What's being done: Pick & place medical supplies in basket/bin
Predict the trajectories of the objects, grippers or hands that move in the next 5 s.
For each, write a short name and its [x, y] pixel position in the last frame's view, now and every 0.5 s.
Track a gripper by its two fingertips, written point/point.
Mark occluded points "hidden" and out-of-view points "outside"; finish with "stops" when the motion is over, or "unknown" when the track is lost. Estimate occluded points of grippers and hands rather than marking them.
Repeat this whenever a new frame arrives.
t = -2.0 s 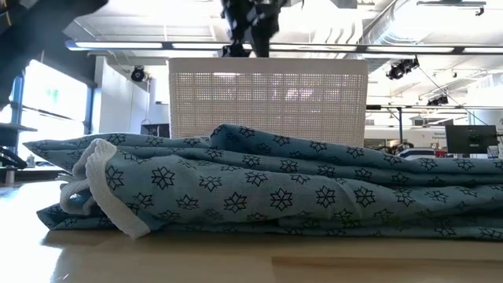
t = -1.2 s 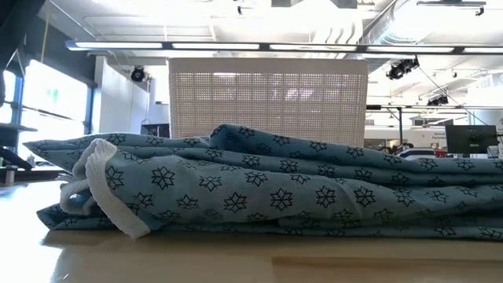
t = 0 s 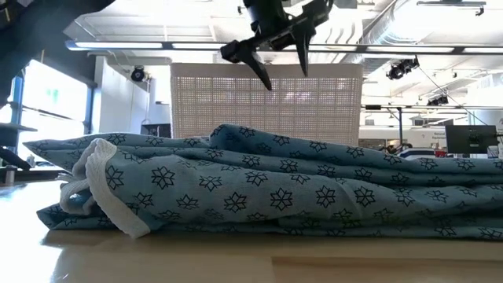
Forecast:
robot's left gripper: [269, 83]/[306, 70] [272, 83]/[308, 68] [280, 79]/[316, 62] [294, 65]/[333, 39] [313, 28]/outside outside outside outside outside outside outside

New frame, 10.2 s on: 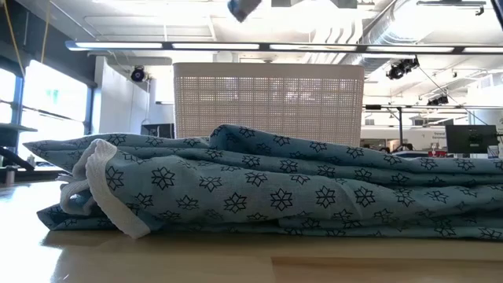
small pale blue packet: [244, 5] [278, 53] hidden hidden hidden hidden hidden hidden hidden hidden hidden
robot's right gripper: outside [274, 48]/[284, 54] [278, 93]/[286, 98] [272, 117]/[282, 120] [267, 133]/[278, 136] [264, 144]/[277, 147] [261, 143]/[278, 146] [261, 143]/[277, 146] [263, 121]/[278, 125] [272, 140]/[280, 143] [270, 155]/[272, 156]

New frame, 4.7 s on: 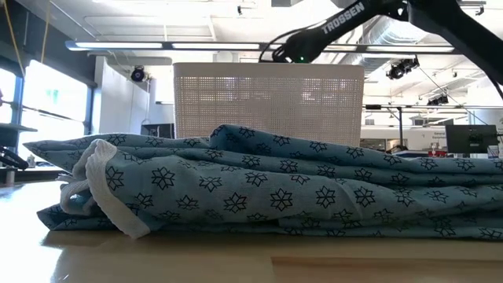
robot's right gripper: [271, 150]/[276, 152] [269, 154]/[271, 155] [270, 154]/[271, 154] [268, 105]/[269, 106] outside/[282, 0] outside outside outside outside outside outside

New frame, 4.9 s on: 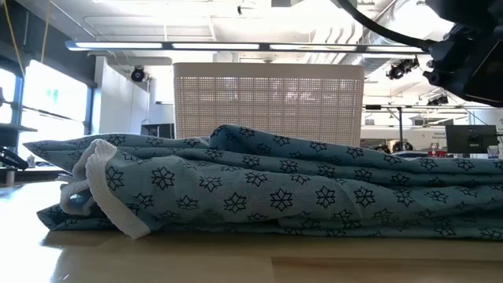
orange pill bottle: hidden hidden hidden [291, 4] [258, 9] hidden hidden hidden hidden hidden hidden
robot's right gripper: outside outside outside outside [259, 26]/[272, 40] [270, 105]/[285, 111] [278, 134]/[294, 137] [282, 149]/[298, 151] [278, 155]/[293, 158] [277, 155]/[292, 157] [271, 148]/[291, 151]

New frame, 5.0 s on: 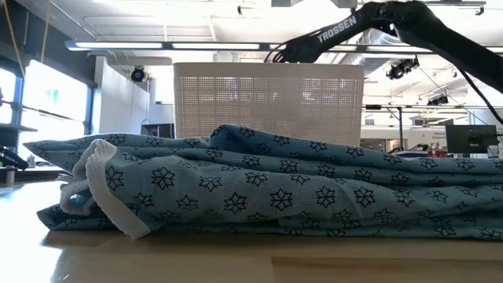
robot's left gripper: outside outside outside [78, 60]/[124, 61] [75, 122]/[130, 120] [69, 166]/[126, 163] [94, 166]/[115, 164] [189, 12]/outside outside [281, 15]/[287, 4] [294, 82]/[301, 72]
robot's right gripper: [271, 148]/[291, 151] [262, 103]/[279, 110] [273, 21]/[285, 35] [308, 23]/[316, 35] [323, 12]/[332, 31] [327, 3]/[336, 25] outside/[335, 18] outside outside/[348, 2] outside/[350, 6] outside/[354, 14]

